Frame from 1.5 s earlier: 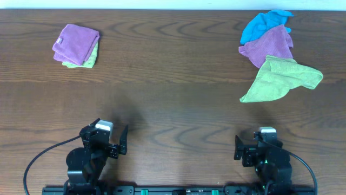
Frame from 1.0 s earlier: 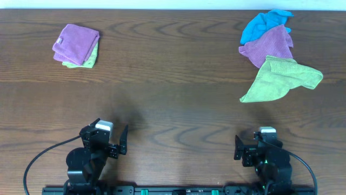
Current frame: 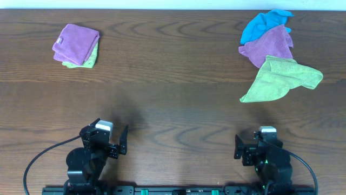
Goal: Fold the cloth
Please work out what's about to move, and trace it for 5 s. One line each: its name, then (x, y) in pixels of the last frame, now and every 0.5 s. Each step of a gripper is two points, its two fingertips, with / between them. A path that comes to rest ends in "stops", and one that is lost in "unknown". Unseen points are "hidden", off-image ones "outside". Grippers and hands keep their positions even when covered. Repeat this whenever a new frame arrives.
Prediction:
light green cloth: (281, 79) (281, 79) (281, 79) (281, 79) (281, 79) (281, 79) (276, 75) (263, 63) (195, 76) (180, 111) (182, 110)
robot's right gripper: (237, 136)/(265, 135) (261, 108)/(277, 121) (269, 91)/(286, 111) (293, 70)/(311, 90) (279, 66)/(295, 82) (284, 65)/(292, 73) (284, 71)/(285, 71) (279, 45)/(279, 45) (188, 49)/(188, 49) (200, 63)/(214, 67) (186, 98)/(201, 94)

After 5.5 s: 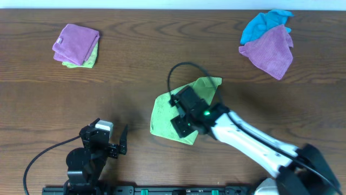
light green cloth: (182, 110) (182, 110) (181, 111) (181, 112) (175, 103) (159, 81) (138, 52) (178, 64) (178, 74) (178, 83) (178, 87)
robot's right gripper: (174, 128)/(186, 120) (171, 131)/(182, 123) (176, 130)/(180, 126) (176, 125)/(178, 124) (174, 117)/(174, 117) (143, 54)/(143, 54) (146, 22)/(146, 22) (210, 37)/(210, 37) outside (166, 37)/(189, 26) (196, 61)/(220, 54)

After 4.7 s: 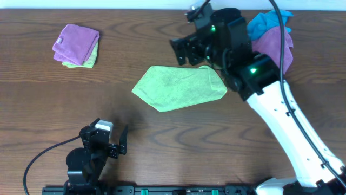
light green cloth: (178, 87) (178, 87) (178, 87) (178, 87) (179, 87) (195, 79) (168, 81) (158, 96) (157, 103) stops
robot's right gripper: (175, 43)/(203, 30) (199, 74)/(217, 68) (210, 88)/(225, 82) (209, 86)/(223, 81) (220, 85)/(220, 85) (237, 50)/(237, 50) (160, 68)/(160, 68) (146, 83)/(168, 62) (167, 96)/(182, 85) (154, 100)/(166, 91) (159, 98)/(167, 92)

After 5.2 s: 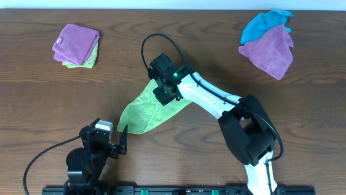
light green cloth: (157, 103) (157, 103) (157, 103) (157, 103) (157, 104) (158, 105) (160, 107) (164, 107) stops
robot's left gripper: (102, 119)/(128, 127) (102, 119)/(128, 127) (102, 119)/(128, 127) (102, 119)/(128, 127) (102, 119)/(128, 127) (102, 119)/(128, 127) (102, 119)/(128, 127) (102, 119)/(128, 127) (102, 119)/(128, 127) (112, 122)/(135, 130) (131, 127)/(145, 136)
robot's right gripper: (160, 98)/(167, 93) (165, 97)/(165, 97) (161, 101)/(171, 95) (159, 97)/(167, 92) (165, 97)/(165, 97) (171, 97)/(171, 97) (178, 107)/(178, 107) (175, 124)/(188, 117) (182, 107)/(182, 107) (220, 120)/(220, 120) (233, 156)/(244, 148)

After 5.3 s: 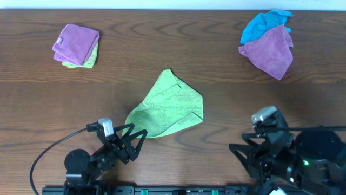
light green cloth: (165, 107) (165, 107) (165, 107) (165, 107) (164, 106) (161, 106) (158, 106) (157, 107) (157, 107) stops
robot's left gripper: (134, 126)/(146, 134) (144, 110)/(157, 117) (158, 85)/(177, 93) (164, 76)/(172, 78) (168, 81)/(168, 81) (165, 83)/(165, 83) (152, 80)/(152, 80) (151, 82)/(151, 82) (151, 82)/(152, 82) (151, 82)/(152, 82) (137, 80)/(138, 80)
robot's right gripper: (230, 146)/(241, 138) (240, 132)/(253, 125) (245, 128)/(259, 121) (247, 128)/(260, 122) (248, 128)/(262, 122) (249, 128)/(262, 122) (230, 114)/(235, 112) (205, 83)/(205, 83) (187, 100)/(187, 100) (185, 109)/(185, 109) (188, 113)/(188, 113)

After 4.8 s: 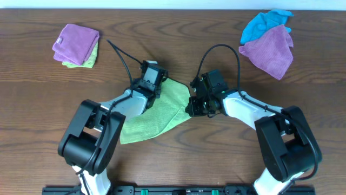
light green cloth: (155, 108) (155, 107) (155, 107) (155, 107) (155, 107) (154, 107) (153, 107) (156, 111) (161, 114) stops
robot's left gripper: (147, 82)/(148, 82) (125, 79)/(126, 79) (137, 71)/(140, 71) (159, 95)/(162, 95) (155, 96)/(160, 96) (144, 86)/(150, 87) (124, 82)/(130, 81) (120, 82)/(126, 81) (138, 76)/(144, 76) (147, 80)/(152, 80) (145, 84)/(149, 84)
robot's right gripper: (187, 112)/(187, 112) (188, 114)/(188, 114) (188, 113)/(188, 113) (188, 113)/(188, 113) (188, 113)/(188, 113) (188, 114)/(188, 114) (188, 114)/(188, 114) (194, 124)/(194, 124) (196, 103)/(196, 103) (193, 99)/(193, 99) (188, 103)/(188, 103)

